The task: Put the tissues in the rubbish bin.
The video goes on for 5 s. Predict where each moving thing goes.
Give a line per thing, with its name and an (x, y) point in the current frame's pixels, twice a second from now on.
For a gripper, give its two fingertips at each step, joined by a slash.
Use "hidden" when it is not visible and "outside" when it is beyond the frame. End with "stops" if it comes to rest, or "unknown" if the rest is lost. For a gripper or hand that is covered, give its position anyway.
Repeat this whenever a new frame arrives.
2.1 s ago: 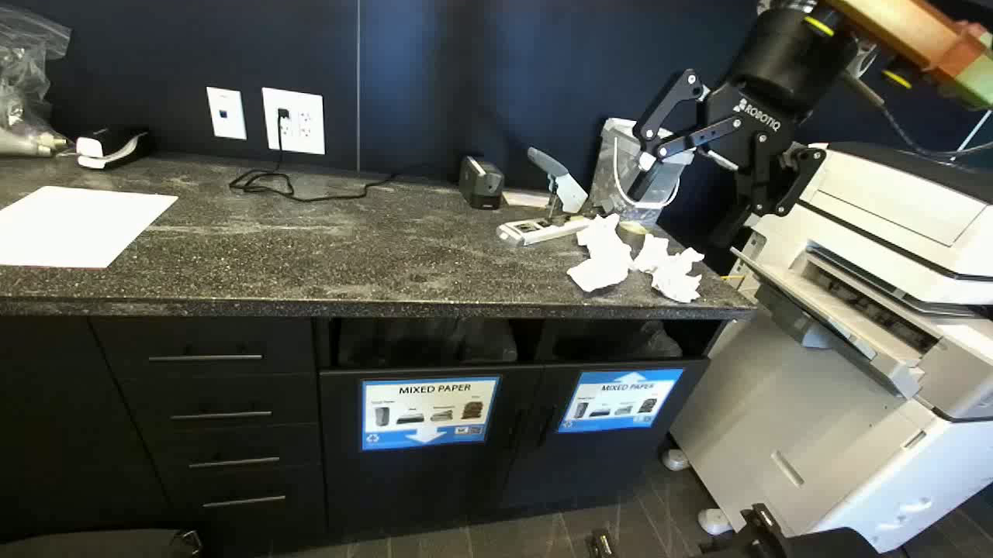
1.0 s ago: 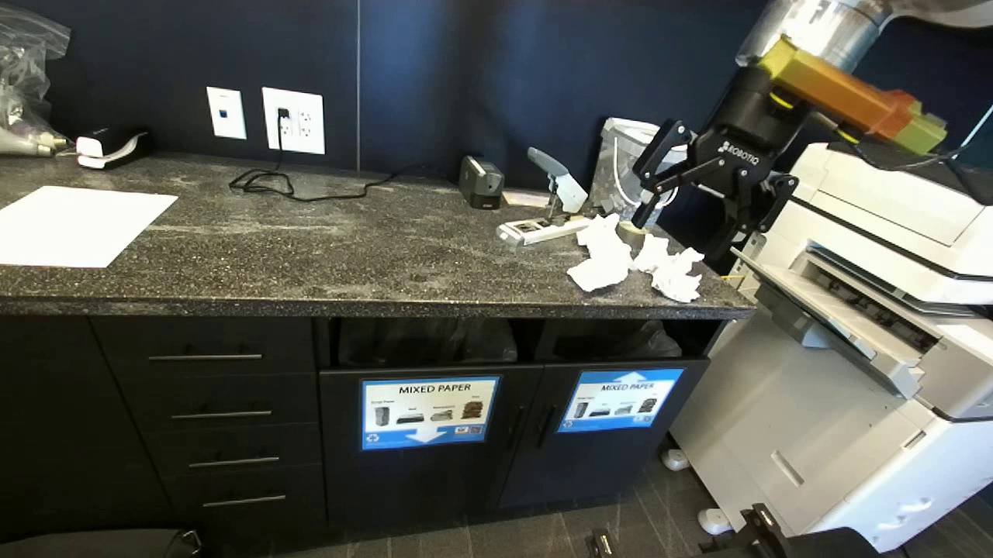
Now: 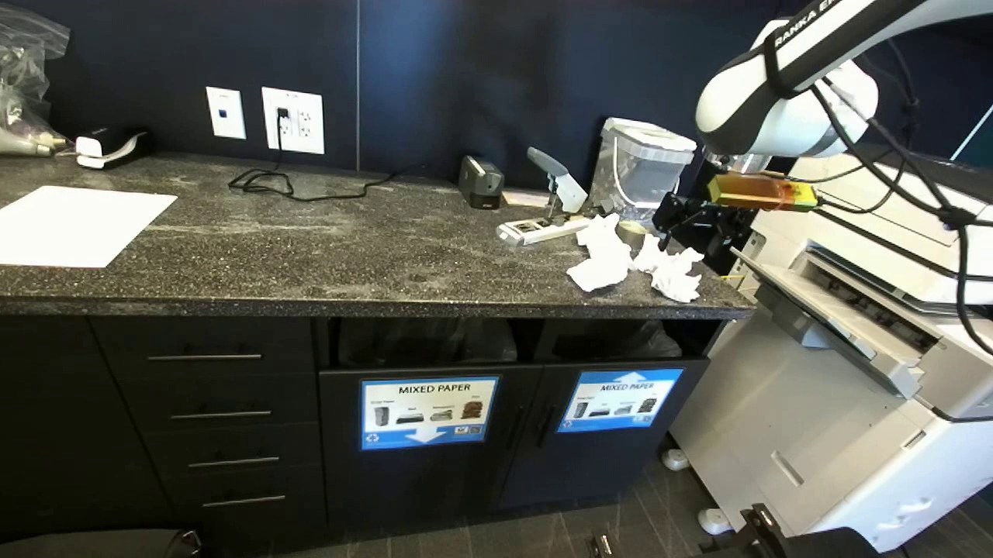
crumpled white tissue: (677, 279) (677, 279) (677, 280) (677, 280) (680, 284) (681, 285) (682, 286) (683, 287) (685, 288) (683, 298) (678, 319)
gripper: (710, 251)/(663, 249) (705, 262)/(666, 264) (706, 270)/(672, 275) (705, 276)/(673, 280) (700, 284)/(670, 285) (697, 286)/(668, 287) (698, 286)/(668, 287) (691, 290)/(673, 291) (684, 290)/(679, 290) (685, 293)/(679, 293) (692, 306)/(687, 306)

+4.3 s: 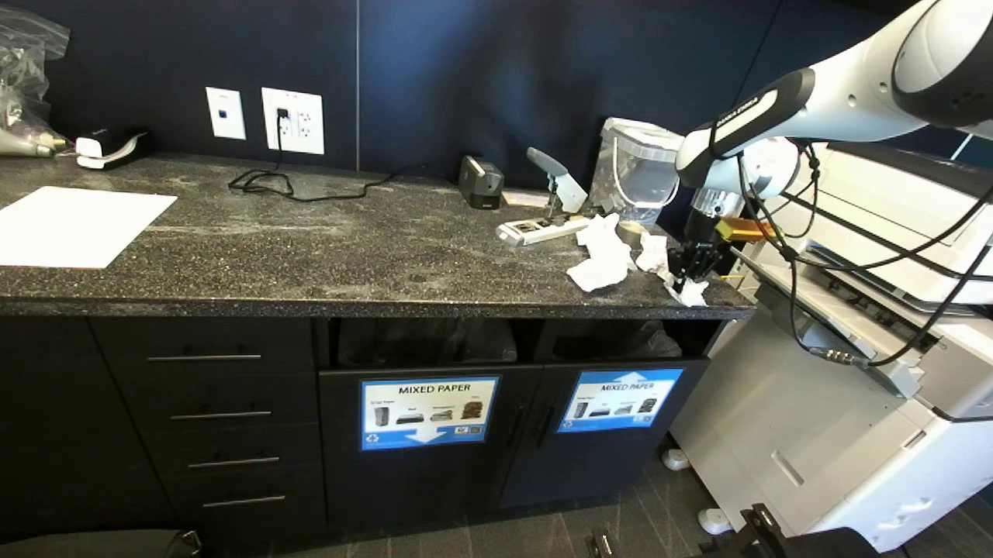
crumpled white tissue: (686, 288) (681, 309) (676, 330) (666, 353) (642, 373) (632, 373) (625, 361) (620, 352) (616, 348) (610, 346) (607, 344)
gripper: (684, 291)/(679, 292) (689, 297)/(683, 297) (689, 318)/(684, 318) (661, 351)/(655, 351) (636, 374)/(631, 375) (622, 375)/(617, 376) (620, 359)/(614, 359) (615, 347)/(610, 345) (614, 346)/(609, 343) (608, 342)/(603, 338) (607, 342)/(596, 332)

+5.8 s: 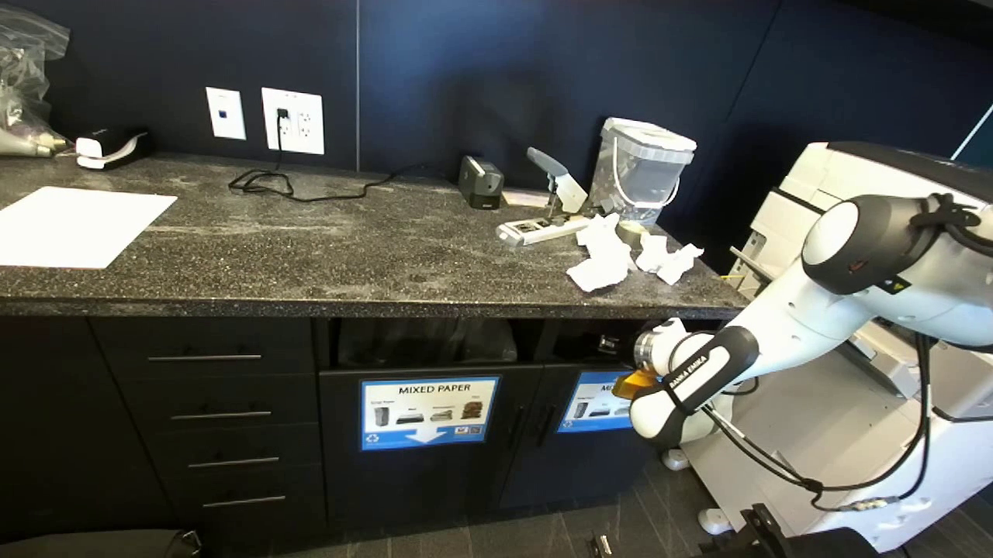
gripper: (608, 348)/(580, 341) (620, 338)/(592, 337) (637, 340)/(606, 343) (656, 352)/(619, 357) (657, 275)/(616, 268) (663, 248)/(624, 229) (652, 260)/(613, 242) (628, 266)/(590, 250) (630, 272)/(592, 257) (629, 272)/(592, 258) (619, 271)/(598, 263)

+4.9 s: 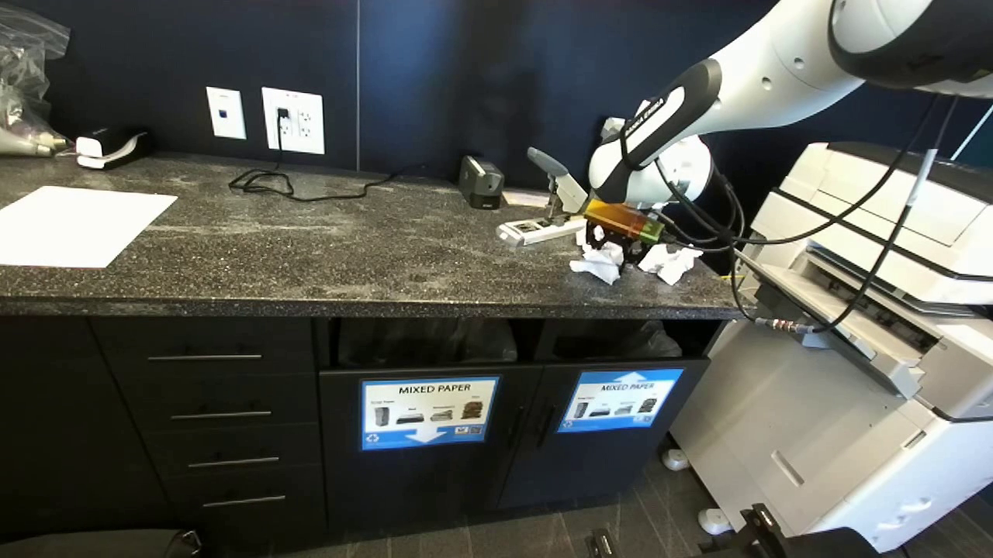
crumpled white tissue: (599, 263) (600, 265) (611, 272) (631, 284) (654, 305) (662, 337) (655, 357) (643, 364) (633, 367) (622, 358) (611, 343)
gripper: (621, 271)/(597, 262) (612, 270)/(605, 268) (617, 279)/(610, 277) (641, 288)/(634, 288) (663, 310)/(655, 309) (669, 344)/(661, 343) (662, 365)/(654, 363) (648, 365)/(641, 362) (639, 379)/(633, 374) (626, 357)/(622, 352) (615, 347)/(612, 342)

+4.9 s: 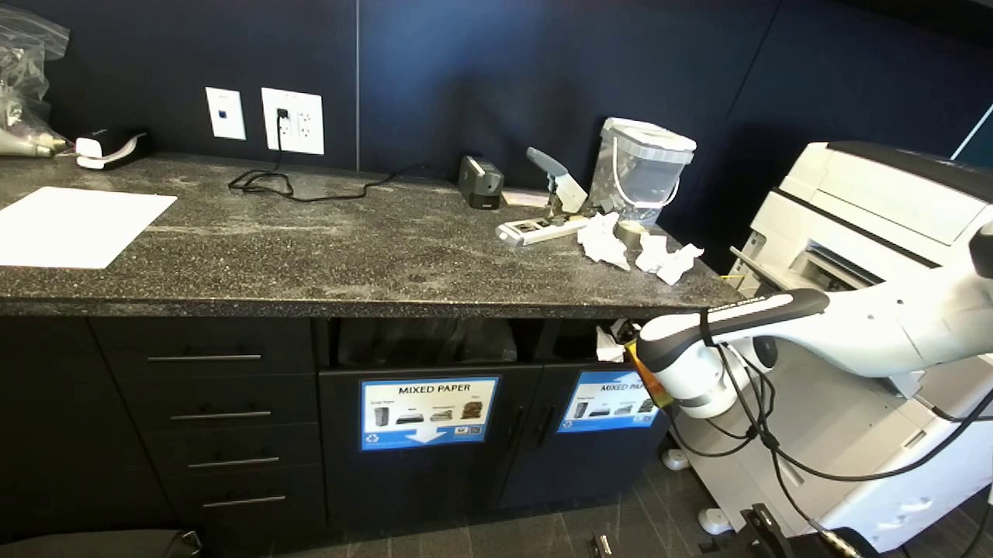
crumpled white tissue: (613, 344) (598, 340) (579, 343) (577, 341) (578, 342) hidden hidden hidden hidden hidden hidden
gripper: (616, 347)/(613, 341) (601, 344)/(599, 339) (581, 338)/(576, 334) (579, 329)/(574, 326) (586, 330)/(579, 327) (600, 338)/(576, 331) (615, 332)/(586, 325) (631, 340)/(600, 337) (654, 353)/(622, 355) (695, 334)/(657, 339) (706, 266)/(664, 261)

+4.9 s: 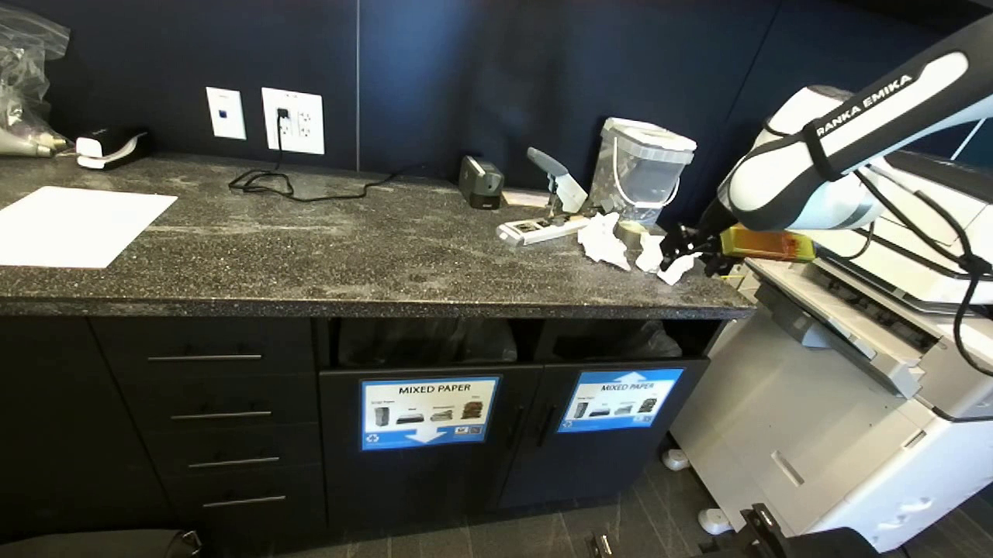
gripper: (705, 272)/(664, 269) (701, 238)/(662, 227) (696, 234)/(658, 222) (692, 252)/(653, 242) (690, 259)/(652, 249) (693, 264)/(655, 254) (691, 271)/(654, 261) (687, 269)/(651, 258) (675, 267)/(652, 259) (664, 263)/(659, 261) (664, 267)/(659, 266)

